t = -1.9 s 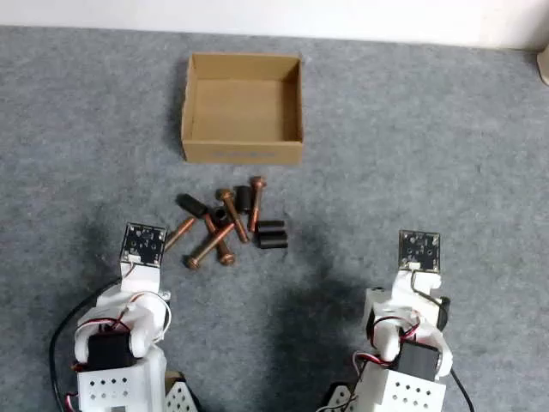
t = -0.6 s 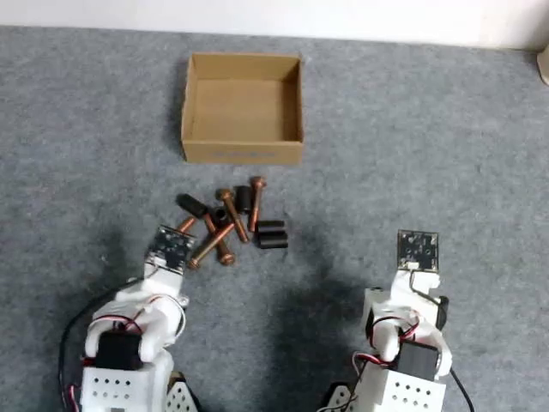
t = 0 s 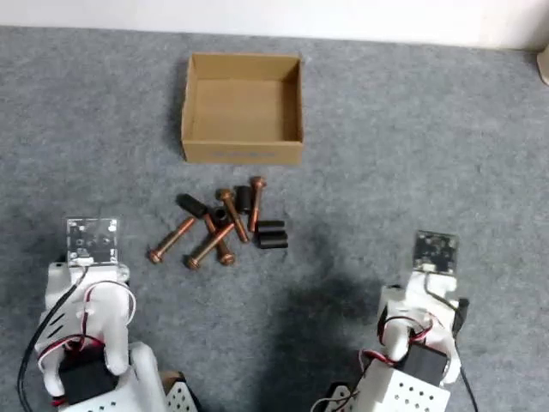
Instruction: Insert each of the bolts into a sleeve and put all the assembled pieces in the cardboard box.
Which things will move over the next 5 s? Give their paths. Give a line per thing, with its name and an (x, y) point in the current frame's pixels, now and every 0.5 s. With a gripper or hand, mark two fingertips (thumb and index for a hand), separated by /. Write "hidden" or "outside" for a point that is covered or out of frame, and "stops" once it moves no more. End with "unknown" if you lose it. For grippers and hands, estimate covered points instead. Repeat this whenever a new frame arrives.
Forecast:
copper bolt: (210, 245) (210, 245) (210, 245) (210, 245) (210, 245) (210, 245) (210, 245) (210, 245) (210, 245) (202, 239) (197, 233)
left gripper: (93, 270)/(102, 270) (108, 250)/(124, 249) (123, 230)/(146, 228) (139, 226)/(163, 227) (154, 232)/(175, 237) (161, 236)/(180, 241) (160, 239)/(175, 243) (150, 239)/(163, 242) (126, 237)/(139, 237) (98, 235)/(111, 232) (97, 234)/(110, 232)
right gripper: (413, 283)/(421, 285) (377, 268)/(387, 267) (341, 252)/(352, 248) (313, 249)/(325, 245) (303, 252)/(316, 248) (308, 250)/(322, 245) (308, 250)/(322, 245) (289, 253)/(303, 246) (252, 247)/(265, 239) (208, 225)/(221, 215) (205, 217)/(222, 205)

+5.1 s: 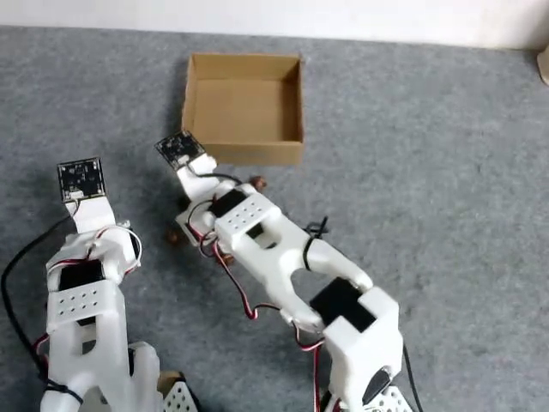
black sleeve: hidden hidden hidden hidden hidden hidden (247, 210) (263, 226) (271, 229) (278, 229) (280, 229)
black sleeve: (192, 205) (189, 215) (185, 218) (184, 218) (184, 218) (184, 218) (184, 218) hidden hidden (184, 218) (184, 218)
left gripper: (97, 234)/(110, 232) (97, 234)/(110, 232) (97, 234)/(110, 232) (97, 234)/(110, 231) (97, 232)/(110, 229) (109, 212)/(121, 214) (139, 172)/(147, 180) (171, 138)/(172, 151) (173, 178)/(178, 188) (156, 229)/(167, 234) (145, 249)/(182, 254)
right gripper: (205, 216)/(224, 204) (216, 213)/(247, 197) (232, 205)/(250, 197) (231, 206)/(247, 197) (229, 202)/(244, 193) (229, 199)/(244, 190) (240, 215)/(256, 204) (255, 232)/(271, 219) (262, 233)/(279, 221) (269, 232)/(287, 221) (272, 232)/(290, 221)

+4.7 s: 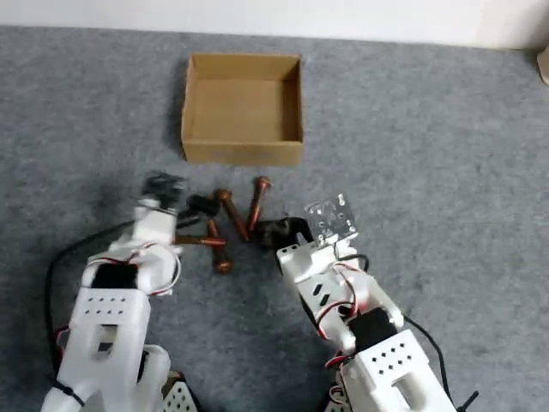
copper bolt: (196, 240) (196, 240) (196, 240) (196, 240) (196, 240) (196, 240) (197, 241) (200, 241) (202, 243) (202, 256) (203, 254)
left gripper: (149, 250)/(163, 252) (142, 248)/(195, 255) (124, 256)/(176, 295) (128, 255)/(151, 324) (145, 237)/(198, 272) (142, 249)/(215, 256) (137, 259)/(194, 269) (137, 254)/(173, 270) (137, 249)/(152, 271) (139, 241)/(149, 262) (137, 236)/(160, 249)

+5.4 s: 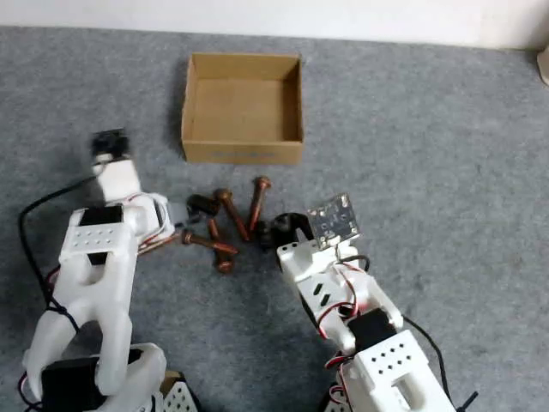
copper bolt: (151, 247) (153, 245) (155, 244) (155, 244) (155, 244) (153, 249) (142, 233) (164, 171) (214, 163) (226, 188) (232, 197)
black sleeve: (280, 227) (280, 227) (280, 227) (280, 227) (280, 227) (280, 227) (278, 228) (274, 224) (268, 215) (259, 215) (253, 215)
left gripper: (137, 236)/(187, 214) (135, 247)/(159, 220) (133, 257)/(137, 227) (135, 259)/(135, 231) (137, 260)/(133, 235) (138, 263)/(134, 242) (131, 231)/(142, 222) (156, 165)/(171, 161) (205, 156)/(222, 152) (219, 182)/(238, 176) (226, 191)/(245, 185)
right gripper: (272, 229)/(289, 217) (272, 229)/(289, 217) (272, 229)/(289, 217) (272, 229)/(289, 217) (272, 229)/(289, 217) (272, 229)/(289, 217) (270, 231)/(287, 219) (265, 228)/(283, 216) (260, 220)/(277, 206) (251, 221)/(267, 207) (244, 221)/(260, 207)

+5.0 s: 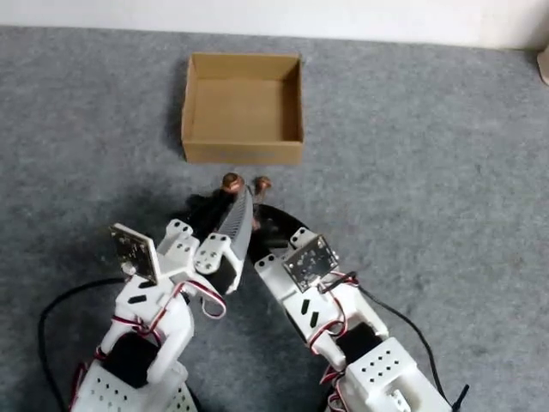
copper bolt: (232, 197) (213, 188) (219, 191) (216, 191) (224, 197) (233, 217) (250, 231) (250, 231) (254, 230) (265, 229) hidden
black sleeve: (253, 215) (247, 219) (244, 221) (245, 221) (245, 221) (244, 226) (248, 227) (248, 227) (251, 227) (262, 226) hidden
left gripper: (226, 191)/(245, 185) (205, 183)/(225, 175) (212, 185)/(232, 178) (209, 185)/(228, 179) (217, 192)/(236, 185) (223, 214)/(242, 207) (215, 219)/(274, 220) (205, 207)/(241, 206) (183, 194)/(191, 190) (151, 192)/(159, 191) (149, 199)/(158, 198)
right gripper: (244, 221)/(260, 207) (239, 225)/(255, 211) (236, 227)/(251, 213) (238, 226)/(253, 213) (237, 227)/(252, 214) (237, 232)/(253, 218) (238, 227)/(253, 214) (237, 228)/(253, 214) (240, 228)/(257, 214) (250, 228)/(267, 214) (212, 158)/(227, 144)

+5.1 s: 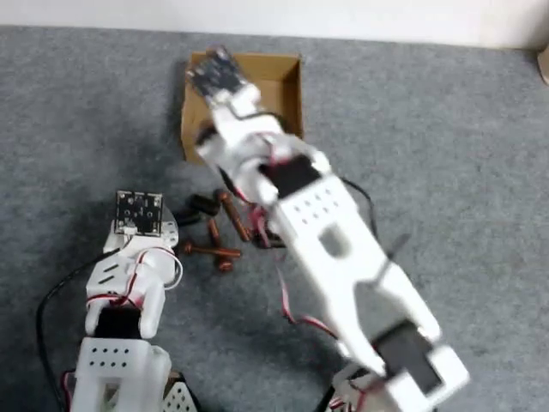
left gripper: (150, 201)/(159, 200) (144, 199)/(152, 198) (136, 197)/(145, 196) (121, 196)/(130, 194) (108, 195)/(116, 193) (124, 195)/(132, 193) (143, 195)/(152, 194) stops
right gripper: (202, 140)/(217, 127) (180, 123)/(197, 111) (175, 109)/(194, 99) (177, 113)/(201, 102) (151, 111)/(181, 96) (166, 103)/(202, 81) (227, 141)/(260, 117) (298, 252)/(316, 239) (280, 253)/(295, 237) (268, 252)/(282, 233) (266, 249)/(280, 230)
human hand: outside outside (128, 356)/(112, 375) (112, 382)/(98, 397) outside outside outside outside outside outside outside

